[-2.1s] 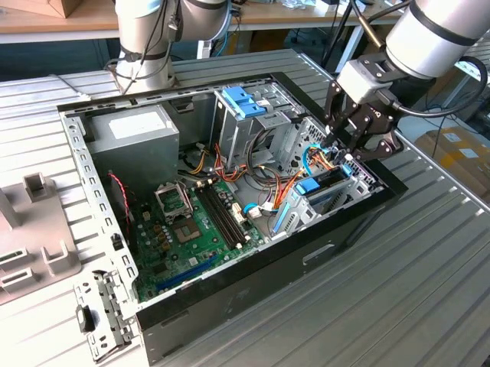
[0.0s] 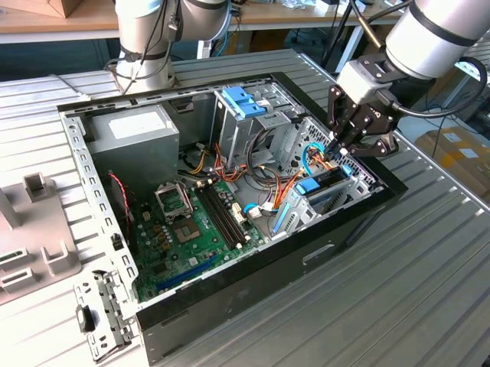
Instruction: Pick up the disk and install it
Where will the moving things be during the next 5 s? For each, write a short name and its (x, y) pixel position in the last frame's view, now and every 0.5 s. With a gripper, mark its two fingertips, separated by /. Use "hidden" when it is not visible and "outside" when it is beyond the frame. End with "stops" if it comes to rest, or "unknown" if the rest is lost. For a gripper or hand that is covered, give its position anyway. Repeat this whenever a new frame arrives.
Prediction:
gripper: (333, 152)/(336, 155) (333, 152)/(336, 155) (335, 156)/(337, 159) (335, 157)/(337, 160) (334, 158)/(337, 161) (334, 158)/(337, 161) (335, 159)/(337, 162) stops

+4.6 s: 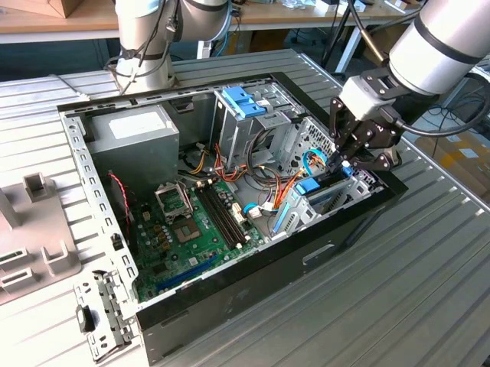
gripper: (334, 162)/(336, 165) (334, 163)/(336, 166) (333, 164)/(335, 167) (332, 165)/(334, 169) (331, 167)/(334, 170) (331, 168)/(334, 171) (331, 168)/(334, 171) (328, 163)/(337, 176) (329, 162)/(338, 175) (331, 158)/(340, 171) (330, 158)/(340, 170)

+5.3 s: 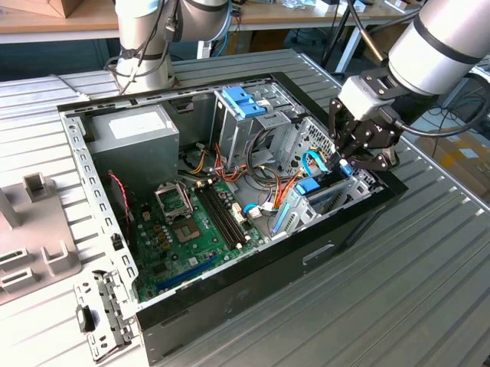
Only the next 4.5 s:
gripper: (333, 162)/(335, 165) (334, 164)/(334, 164) (332, 166)/(333, 166) (331, 168)/(332, 168) (332, 169)/(332, 169) (333, 166)/(334, 166) (337, 160)/(338, 161) (343, 156)/(343, 156) (347, 153)/(347, 153) (347, 152)/(348, 152)

